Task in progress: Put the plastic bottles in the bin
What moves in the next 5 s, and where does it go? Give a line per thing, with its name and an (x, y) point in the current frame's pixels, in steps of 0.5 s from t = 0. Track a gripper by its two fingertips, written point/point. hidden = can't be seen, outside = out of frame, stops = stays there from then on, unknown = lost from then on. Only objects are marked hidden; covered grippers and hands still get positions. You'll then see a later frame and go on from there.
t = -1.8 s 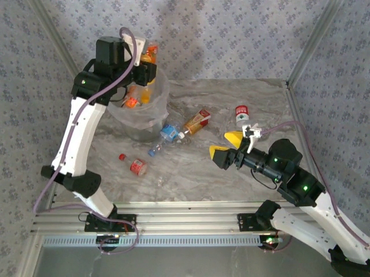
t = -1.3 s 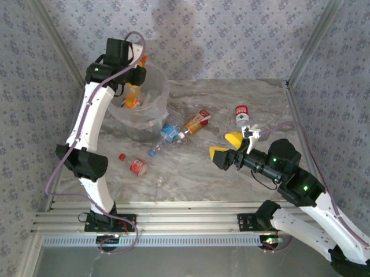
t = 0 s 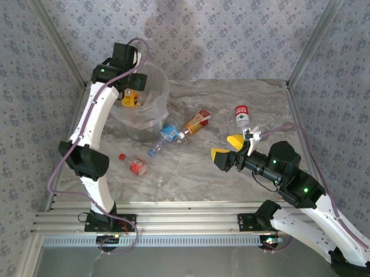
clear cola bottle with red label: (143, 170) (143, 170) (143, 170) (143, 170) (143, 170) (143, 170) (143, 170) (140, 170) (125, 152) (107, 129) (112, 89)
robot's left gripper: (122, 77)/(139, 81) (124, 82)/(138, 84) (129, 101)/(144, 103) (136, 131)/(154, 132) (130, 166)/(150, 157) (134, 177)/(150, 164) (141, 180)/(153, 167) (143, 178)/(150, 169) (130, 169)/(136, 162) (109, 140)/(119, 135) (107, 98)/(119, 99)
robot's right gripper: (212, 149)/(227, 139) (212, 149)/(227, 139) (211, 149)/(226, 139) (207, 153)/(222, 144) (203, 154)/(218, 145) (201, 151)/(216, 142) (203, 158)/(218, 149) (204, 159)/(219, 150) (201, 159)/(217, 150) (201, 157)/(217, 148) (203, 154)/(219, 144)

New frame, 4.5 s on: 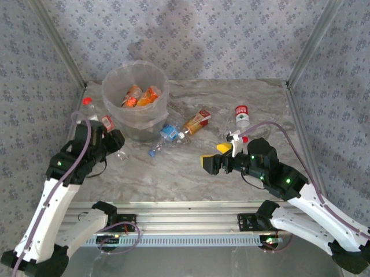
clear cola bottle with red label: (107, 129) (112, 89) (124, 65) (129, 63) (128, 68) (127, 72) (133, 84) stops
robot's left gripper: (109, 141)/(119, 136) (107, 99)/(119, 100) (115, 72)/(128, 77) (124, 70)/(134, 77) (123, 72)/(132, 79) (120, 77)/(131, 85) (119, 77)/(134, 86) (115, 69)/(137, 77) (127, 87)/(149, 92) (156, 126)/(173, 130) (174, 143)/(188, 146)
robot's right gripper: (201, 157)/(217, 148) (203, 154)/(219, 144) (206, 149)/(222, 136) (207, 146)/(223, 132) (208, 147)/(223, 132) (208, 147)/(224, 133) (208, 148)/(224, 133) (211, 144)/(228, 133) (226, 139)/(248, 137) (238, 135)/(255, 140) (242, 138)/(254, 143)

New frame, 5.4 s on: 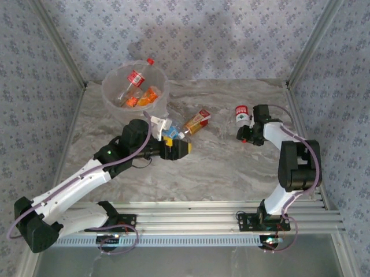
water bottle with red and white label: (243, 120) (243, 120) (234, 117) (215, 121) (200, 132) (197, 133) (181, 110) (152, 80) (139, 69) (137, 75) (139, 87)
robot's left gripper: (177, 143)/(190, 146) (179, 143)/(193, 145) (182, 141)/(197, 140) (190, 135)/(203, 133) (197, 127)/(205, 125) (195, 127)/(200, 125) (182, 107)/(189, 108) (148, 73)/(158, 76) (131, 57)/(144, 63) (131, 69)/(143, 76) (130, 76)/(147, 87)
robot's right gripper: (240, 137)/(251, 141) (241, 138)/(247, 140) (235, 139)/(240, 140) (219, 149)/(224, 148) (207, 160)/(211, 159) (203, 162)/(208, 160) (200, 157)/(215, 149) (205, 145)/(220, 134) (208, 145)/(222, 134) (210, 147)/(225, 136) (211, 147)/(225, 136)

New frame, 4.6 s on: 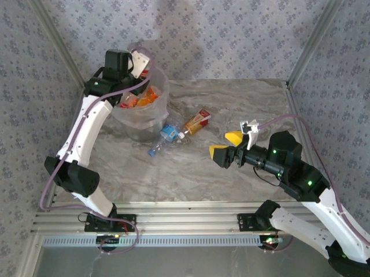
water bottle with red and white label: (136, 77) (139, 89) stops
water bottle with blue label: (166, 137) (166, 137) (166, 137) (166, 137) (166, 137) (166, 137) (170, 137) (174, 137) (179, 137) (190, 111) (148, 70)
robot's left gripper: (132, 73)/(144, 80) (129, 76)/(148, 87) (131, 74)/(151, 82) (152, 112)/(169, 124) (155, 135)/(173, 146) (154, 141)/(171, 152) (154, 137)/(170, 146) (161, 136)/(173, 143) (172, 137)/(183, 144) (181, 110)/(194, 117) (139, 72)/(154, 75)
robot's right gripper: (210, 147)/(225, 136) (211, 147)/(226, 137) (211, 148)/(225, 138) (209, 149)/(224, 139) (207, 151)/(221, 141) (206, 152)/(221, 142) (207, 153)/(221, 143) stops

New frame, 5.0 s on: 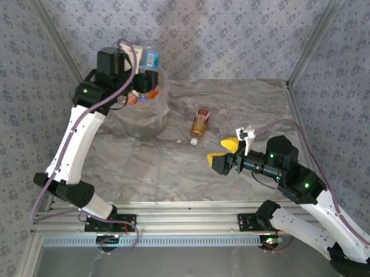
water bottle with blue label: (148, 70) (124, 65) (121, 71) (119, 77) stops
robot's left gripper: (140, 72)/(155, 75) (114, 66)/(130, 68) (109, 70)/(124, 73) (109, 76)/(129, 79) (103, 70)/(126, 71) (129, 99)/(148, 102) (152, 136)/(167, 142) (155, 141)/(169, 148) (154, 145)/(168, 152) (158, 147)/(172, 150) (172, 144)/(184, 143)
robot's right gripper: (208, 155)/(221, 143) (208, 155)/(221, 143) (205, 154)/(219, 143) (205, 154)/(218, 143) (208, 147)/(225, 140) (208, 142)/(223, 143) (195, 143)/(208, 146) (192, 142)/(203, 147) (190, 139)/(198, 143) (197, 140)/(202, 142) (205, 143)/(211, 143)

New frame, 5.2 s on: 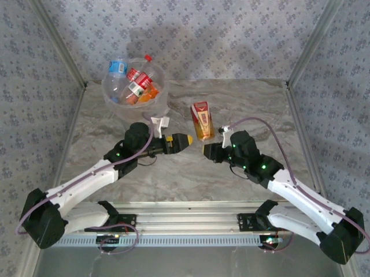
tea bottle with red and gold label: (203, 123) (191, 136) (188, 138) (181, 135) (156, 114) (128, 88) (129, 85) (130, 81) (133, 84) (136, 88) (135, 91)
robot's left gripper: (180, 141)/(191, 139) (186, 134)/(194, 132) (186, 134)/(191, 129) (178, 133)/(184, 129) (143, 107)/(145, 98) (122, 90)/(122, 79) (119, 83)/(117, 70) (122, 84)/(121, 72) (124, 85)/(122, 71) (123, 92)/(123, 71) (108, 91)/(113, 70)
robot's right gripper: (204, 147)/(208, 146) (196, 161)/(200, 159) (195, 163)/(199, 161) (189, 164)/(198, 158) (195, 161)/(205, 153) (199, 163)/(210, 154) (203, 162)/(213, 153) (204, 162)/(215, 153) stops

